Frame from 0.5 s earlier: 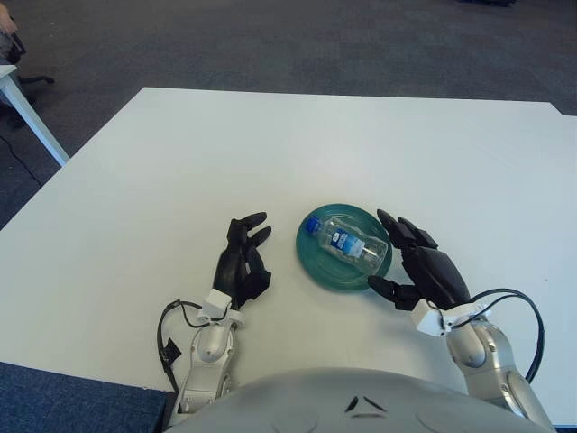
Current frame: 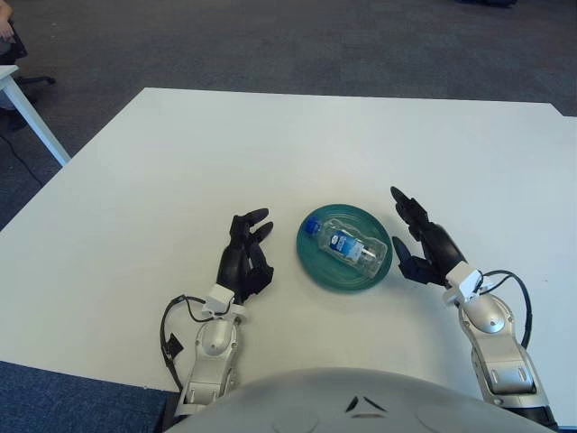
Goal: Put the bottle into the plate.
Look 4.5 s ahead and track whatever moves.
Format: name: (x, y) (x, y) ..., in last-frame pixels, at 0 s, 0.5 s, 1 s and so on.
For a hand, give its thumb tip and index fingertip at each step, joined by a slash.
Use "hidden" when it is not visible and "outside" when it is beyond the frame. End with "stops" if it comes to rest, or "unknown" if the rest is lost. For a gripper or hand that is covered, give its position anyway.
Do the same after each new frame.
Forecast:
hand on the left: (252, 238)/(268, 211) (249, 235)/(266, 208) (247, 232)/(264, 205) (246, 231)/(263, 204) (241, 233)/(259, 204) (237, 233)/(255, 205) (234, 233)/(251, 206) (237, 239)/(251, 210) (240, 241)/(255, 212) (241, 240)/(258, 212)
hand on the right: (393, 237)/(391, 188) (403, 230)/(393, 190) (413, 222)/(395, 193) (414, 220)/(396, 195) (411, 220)/(394, 195) (411, 219)/(393, 195) (412, 219)/(393, 195) (408, 220)/(388, 197) (402, 219)/(385, 198) (398, 217)/(384, 197)

